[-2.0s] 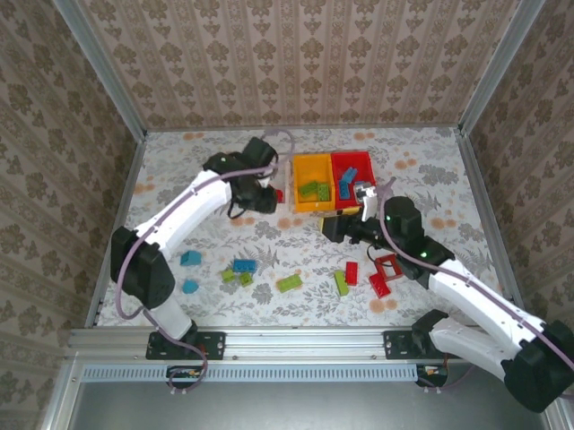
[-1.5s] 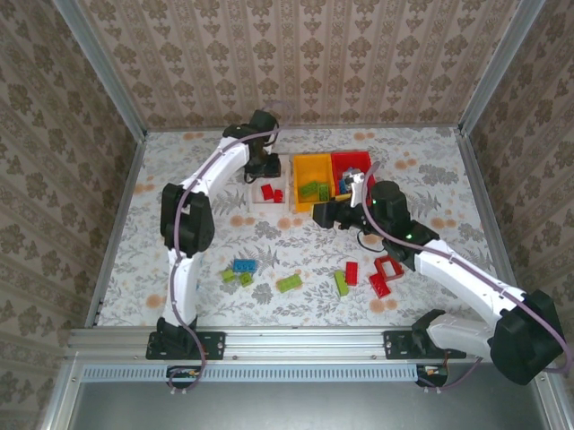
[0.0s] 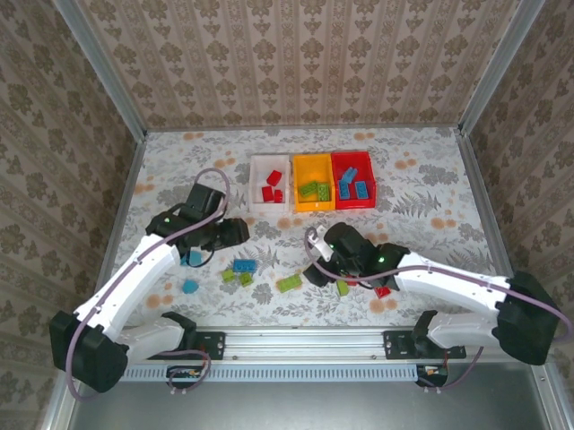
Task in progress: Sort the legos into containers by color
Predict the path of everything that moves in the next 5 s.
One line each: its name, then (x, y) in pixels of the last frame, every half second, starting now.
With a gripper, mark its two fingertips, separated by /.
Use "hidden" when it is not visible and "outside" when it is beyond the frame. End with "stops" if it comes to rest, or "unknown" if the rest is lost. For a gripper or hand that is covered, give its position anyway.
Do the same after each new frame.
long green brick: (341, 282) hidden hidden hidden hidden hidden (306, 177) stops
robot's left gripper: (227, 238)/(244, 234) (242, 239)/(259, 236) (248, 235)/(264, 233) (260, 225)/(275, 222) (264, 195)/(279, 191) (254, 202)/(270, 197) (245, 211)/(261, 206) (226, 235)/(243, 228) (222, 273)/(241, 264) (246, 281)/(266, 274) (335, 257)/(355, 263)
robot's right gripper: (307, 269)/(322, 251) (335, 282)/(355, 277) (336, 290)/(350, 288) (328, 271)/(336, 270) (311, 197)/(318, 198) (305, 178)/(316, 181) (307, 175)/(321, 178) (290, 218)/(306, 211) (286, 244)/(302, 229) (298, 234)/(317, 219) (376, 171)/(406, 172)

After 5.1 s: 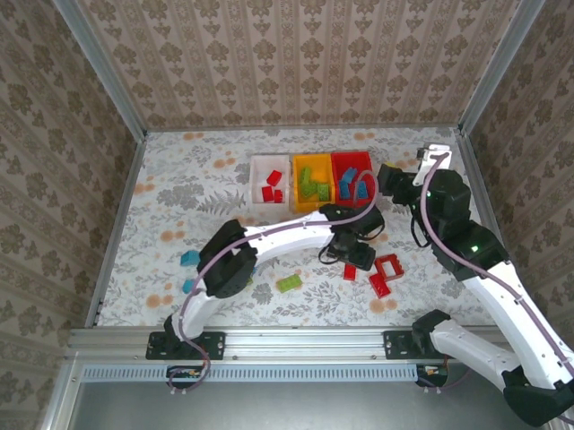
long red brick: (350, 268) (347, 268) (318, 252) (269, 188) (267, 173) (267, 181) stops
robot's left gripper: (342, 256)/(362, 264) (341, 264)/(354, 270) (314, 249)/(321, 251) (269, 175)/(276, 175) (261, 167)/(268, 167) (258, 169)/(273, 170) (225, 163)/(242, 159) (192, 247)/(206, 238) (175, 251)/(189, 241) (168, 260)/(183, 250) (164, 266)/(180, 256)
robot's right gripper: (386, 165)/(417, 167) (391, 164)/(422, 167) (376, 177)/(405, 177) (303, 210)/(324, 200) (300, 191)/(322, 187) (300, 189)/(322, 183) (302, 202)/(323, 192) (258, 258)/(274, 237) (244, 275)/(257, 250) (208, 270)/(221, 246) (197, 273)/(209, 250)

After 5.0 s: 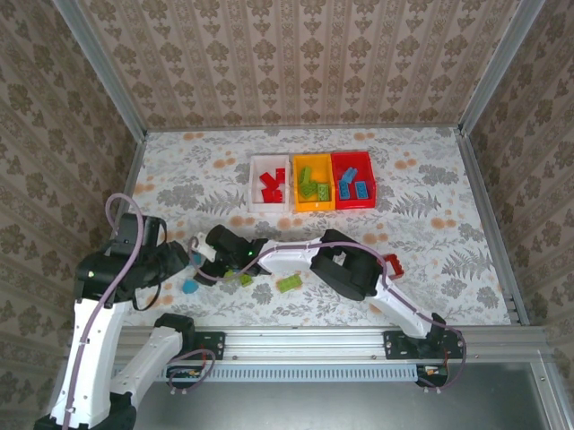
chunky blue brick: (190, 258) (190, 257) (201, 246) (239, 217) hidden (352, 189) stops
robot's left gripper: (164, 266)/(180, 256) (161, 268)/(179, 258) (162, 268)/(180, 259) (213, 248)/(229, 242) (299, 201)/(314, 201) (319, 210)/(334, 214) (338, 236)/(352, 246) (367, 259)/(380, 275) (372, 246)/(383, 257) (379, 253)/(387, 263) (380, 257)/(380, 257)
robot's right gripper: (197, 273)/(209, 250) (187, 265)/(198, 244) (194, 260)/(199, 252) (258, 207)/(266, 200) (347, 170)/(356, 171) (347, 179)/(362, 184) (359, 165)/(377, 170) (416, 181)/(439, 192) (437, 206)/(457, 222) (431, 212)/(451, 228) (428, 212)/(447, 227)

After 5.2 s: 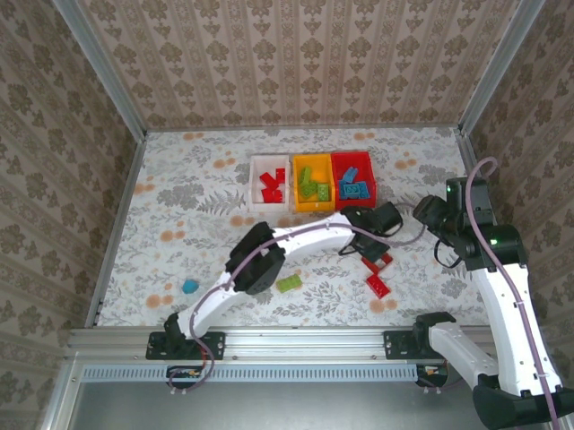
red window frame piece: (377, 259) (302, 188) (272, 168) (271, 172) stops
robot's left gripper: (370, 250)/(371, 250) (277, 171)/(277, 171) (260, 163)/(261, 163) (257, 173)/(263, 173) (246, 168)/(259, 166) (175, 238)/(189, 227) (153, 252)/(169, 240) (152, 251)/(168, 239) (151, 251)/(168, 240) (179, 238)/(194, 228) (272, 201)/(288, 199)
robot's right gripper: (424, 208)/(442, 222) (342, 201)/(360, 205) (296, 198)/(313, 198) (294, 198)/(312, 199) (288, 222)/(304, 215) (238, 298)/(245, 272) (195, 303)/(204, 275) (185, 296)/(192, 276) (188, 291)/(191, 281) (229, 219)/(236, 211) (342, 173)/(352, 172)

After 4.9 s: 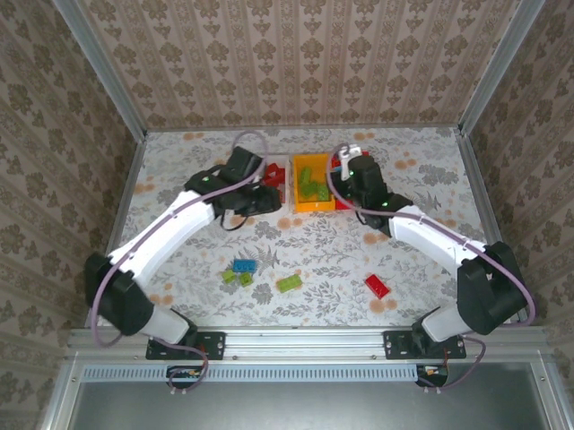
wide red brick: (378, 286) (378, 286) (378, 286) (378, 286) (378, 286) (377, 286) (377, 287) (373, 274) (369, 259) (351, 239) (310, 211)
robot's left gripper: (259, 206)/(275, 203) (312, 178)/(327, 179) (316, 179)/(331, 179) (328, 206)/(343, 212) (360, 262)/(370, 278) (372, 257)/(373, 286) (379, 268)/(374, 296) (379, 278)/(376, 295) (378, 280)/(377, 290) (329, 199)/(335, 206) (267, 183)/(275, 184)
robot's right gripper: (330, 174)/(340, 171) (353, 166)/(362, 168) (342, 159)/(358, 164) (358, 155)/(376, 161) (408, 188)/(433, 197) (420, 205)/(448, 216) (420, 207)/(449, 218) (418, 207)/(447, 218) (415, 209)/(443, 219) (374, 212)/(397, 215) (321, 211)/(341, 208)

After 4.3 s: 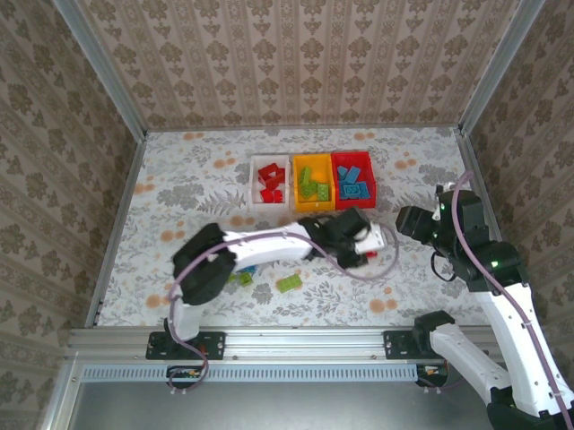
wide red brick: (367, 250) (326, 222) (285, 195) (278, 190) (278, 191) (279, 192) (279, 192) (279, 192) (279, 192) hidden (279, 192)
long blue brick: (244, 266) (244, 266) (244, 266) (244, 266) (244, 266) (244, 266) (244, 266) (242, 263) (262, 230) hidden (350, 176)
small green brick: (246, 279) (246, 279) (246, 279) (246, 279) (246, 279) (246, 279) (246, 279) (238, 278) (232, 276) stops
robot's left gripper: (360, 249)/(363, 259) (275, 183)/(284, 186) (269, 192)/(280, 193) (266, 189)/(282, 189) (254, 173)/(270, 172) (218, 212)/(236, 209) (207, 239)/(225, 232) (206, 239)/(225, 233) (207, 240)/(226, 234) (261, 204)/(280, 202) (300, 183)/(319, 184)
robot's right gripper: (404, 214)/(430, 222) (329, 216)/(350, 213) (319, 207)/(339, 205) (317, 210)/(337, 207) (305, 220)/(325, 213) (276, 276)/(288, 253) (264, 280)/(272, 256) (245, 274)/(252, 254) (248, 268)/(252, 259) (332, 172)/(342, 170) (347, 164)/(357, 166)

